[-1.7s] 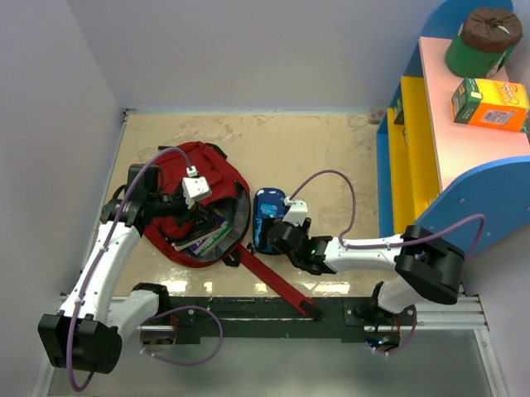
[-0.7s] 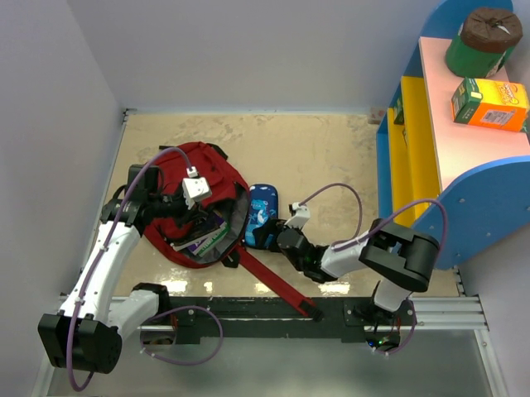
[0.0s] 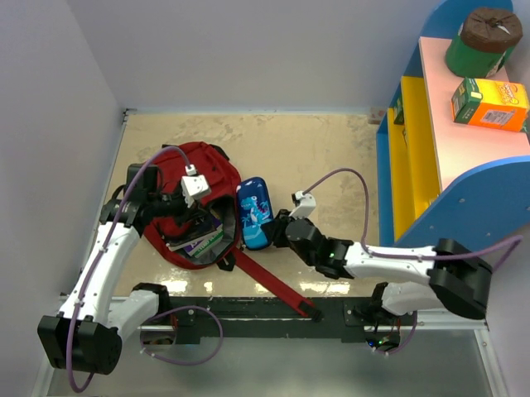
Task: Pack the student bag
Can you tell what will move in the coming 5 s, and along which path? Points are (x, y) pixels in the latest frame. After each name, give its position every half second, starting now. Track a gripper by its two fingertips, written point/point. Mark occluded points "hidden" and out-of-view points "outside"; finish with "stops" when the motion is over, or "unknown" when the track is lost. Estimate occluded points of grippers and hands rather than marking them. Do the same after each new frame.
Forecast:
blue pencil case: (255, 213) (241, 225) (227, 226) (218, 218) hidden (221, 197) (214, 198) (207, 197) stops
robot's left gripper: (207, 210)/(207, 210) (207, 198)/(207, 199) (209, 211)/(209, 211) stops
robot's right gripper: (263, 226)/(268, 226) (259, 249)/(264, 247) (234, 230)/(240, 227) (223, 201)/(229, 198) (227, 193)/(246, 188) (269, 201)/(269, 201) (254, 200)/(254, 200) (232, 187)/(232, 187) (255, 201)/(272, 203) (241, 197)/(254, 197) (244, 206)/(244, 206)

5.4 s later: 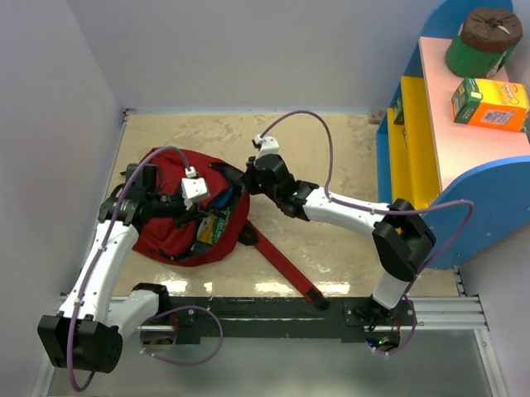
red backpack: (187, 208) (196, 208) (211, 202) (212, 202) (213, 202) (214, 203) (214, 203) (215, 203) (217, 206) stops
blue pencil case: (210, 197) (222, 194) hidden hidden hidden hidden hidden hidden hidden hidden hidden
robot's left gripper: (208, 212)/(209, 213) (217, 207)/(220, 222) (200, 184)/(209, 212) (175, 190)/(183, 210) (166, 192)/(177, 211) (164, 200)/(178, 220) (171, 213)/(181, 235) (195, 221)/(199, 246) (217, 223)/(217, 246) (225, 224)/(224, 248) (228, 225)/(226, 250)
robot's right gripper: (244, 178)/(245, 178) (263, 183)/(263, 182) (277, 170)/(291, 169) (221, 187)/(244, 175) (198, 245)/(210, 231) (199, 250)/(207, 241) (203, 244)/(203, 244) (214, 244)/(214, 244) (228, 248)/(228, 248) (237, 250)/(237, 250) (239, 242)/(239, 242)

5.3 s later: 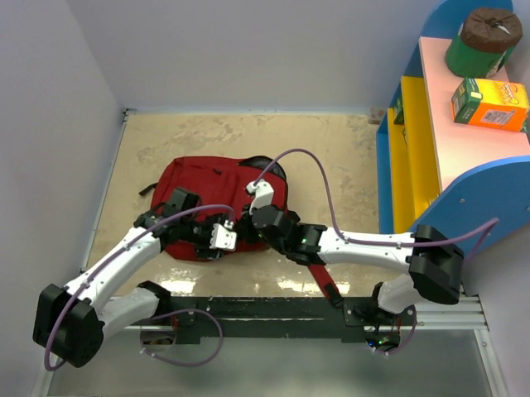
robot's left gripper: (228, 232)/(224, 254) (226, 233)/(222, 257) (227, 231)/(227, 248) (222, 243)/(222, 243) (213, 248)/(213, 248) (215, 223)/(211, 254) (251, 235)/(247, 264) (254, 246)/(255, 259) (256, 255)/(256, 255) (249, 268)/(249, 268) (252, 259)/(246, 272)
robot's right gripper: (237, 223)/(237, 223) (236, 213)/(236, 213) (238, 219)/(238, 219) (256, 218)/(256, 218) (272, 201)/(272, 201) (278, 203)/(278, 203) (260, 232)/(260, 232) (265, 232)/(265, 232) (283, 213)/(283, 213) (280, 199)/(280, 199) (277, 188)/(277, 188)

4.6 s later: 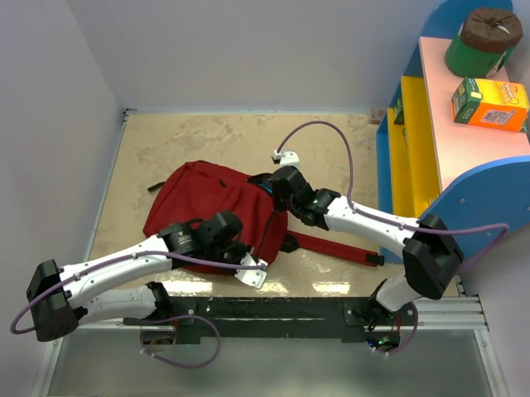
red backpack: (217, 218) (217, 218) (218, 218) (219, 220) (222, 222) (223, 226) (227, 231) (228, 232) stops
blue pencil case: (252, 197) hidden hidden hidden (257, 203) (259, 209) (264, 218) hidden hidden hidden hidden
robot's left gripper: (249, 267)/(249, 267) (254, 245)/(250, 272) (267, 221)/(282, 243) (281, 234)/(281, 234) (278, 253)/(278, 253) (270, 260)/(270, 260) (273, 260)/(260, 287) (259, 205)/(257, 236) (267, 211)/(261, 237) (284, 223)/(277, 246) (288, 233)/(285, 244)
robot's right gripper: (278, 195)/(278, 195) (284, 187)/(284, 187) (284, 197)/(284, 197) (287, 191)/(287, 191) (279, 190)/(279, 190) (277, 196)/(278, 196) (282, 195)/(300, 193) (272, 229)/(287, 229) (275, 253)/(284, 254) (287, 256)/(287, 256) (286, 256)/(286, 256)

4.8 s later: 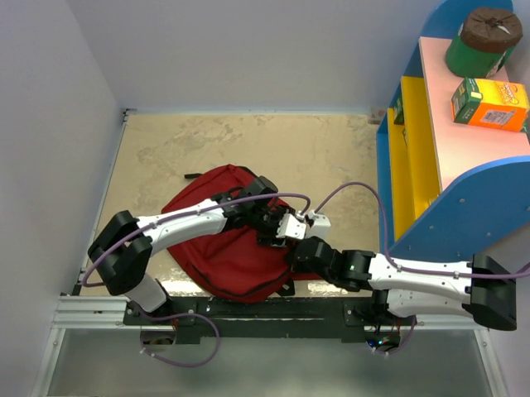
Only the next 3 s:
red backpack: (231, 233) (231, 233) (231, 233) (232, 233) (229, 230) (226, 222) (225, 218)
robot's left gripper: (287, 228)/(283, 245) (291, 237)/(290, 239) (288, 231)/(288, 231) (273, 210)/(273, 210) (255, 169)/(264, 194) (206, 146)/(224, 168) (198, 146)/(218, 169)
robot's right gripper: (285, 257)/(286, 257) (286, 257)/(286, 257) (290, 255)/(290, 255) (288, 255)/(289, 255) (291, 240)/(292, 240) (276, 180)/(277, 180) (278, 174)/(305, 172)

